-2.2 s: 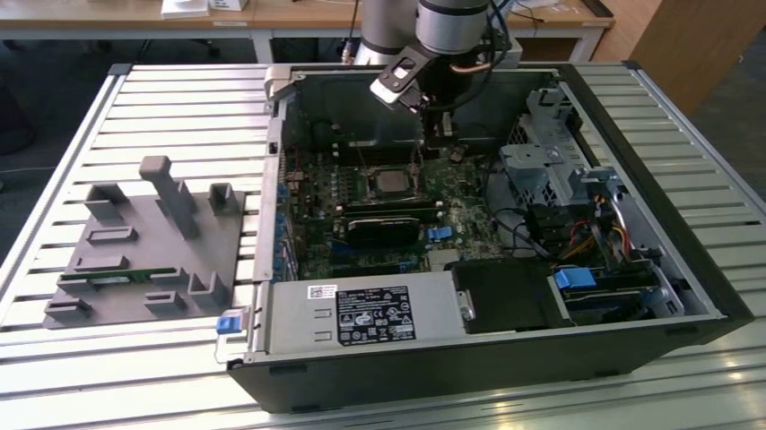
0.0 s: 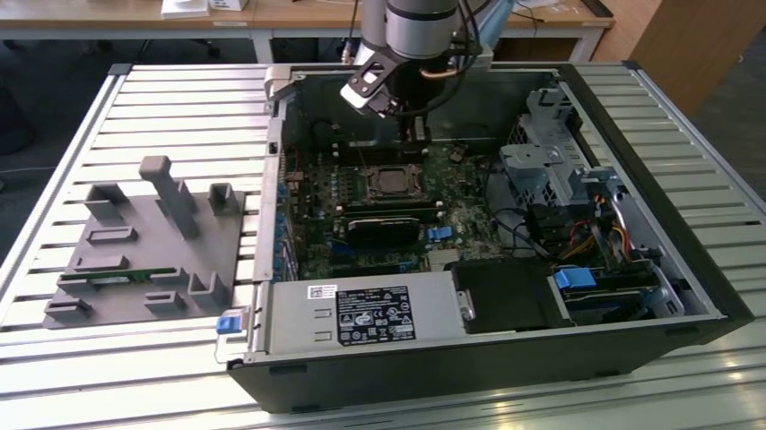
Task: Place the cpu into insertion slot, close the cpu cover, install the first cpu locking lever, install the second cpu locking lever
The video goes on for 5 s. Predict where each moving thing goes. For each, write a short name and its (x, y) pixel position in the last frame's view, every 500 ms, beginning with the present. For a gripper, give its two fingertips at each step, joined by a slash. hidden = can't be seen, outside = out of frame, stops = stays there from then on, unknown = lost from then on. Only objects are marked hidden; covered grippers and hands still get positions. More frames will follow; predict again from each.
gripper: (406, 167)/(406, 167) (398, 168)/(398, 167) (395, 168)/(395, 168) (393, 169)/(393, 168) (391, 169)/(391, 168) (390, 168)/(390, 168) (390, 163)/(390, 162) (391, 154)/(391, 154) stops

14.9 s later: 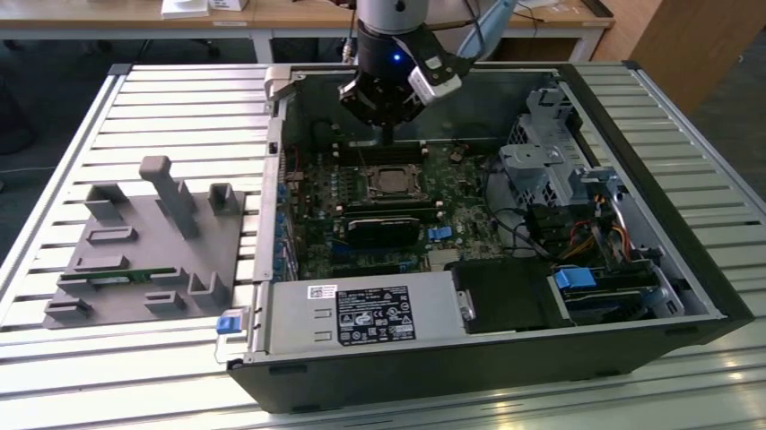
gripper: (386, 148)/(385, 148) (381, 151)/(381, 151) (373, 152)/(372, 152) (365, 153)/(365, 153) (359, 154)/(359, 154) (353, 155)/(353, 155) (350, 154)/(349, 155) (349, 151)/(348, 151) (348, 149)/(348, 149) (354, 149)/(354, 149) (368, 148)/(368, 148)

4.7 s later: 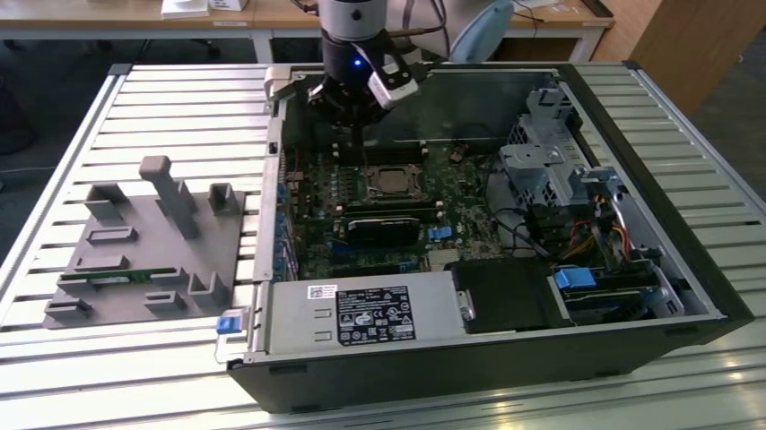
metal cpu locking lever: (364, 153) (379, 156) (385, 158) stops
gripper: (359, 148)/(359, 148) (374, 148)/(373, 148) (382, 149)/(382, 149) (382, 148)/(382, 148) (383, 150)/(382, 150) (384, 151)/(384, 151) (385, 152)/(384, 152) (387, 153)/(386, 153) (389, 155)/(388, 155) stops

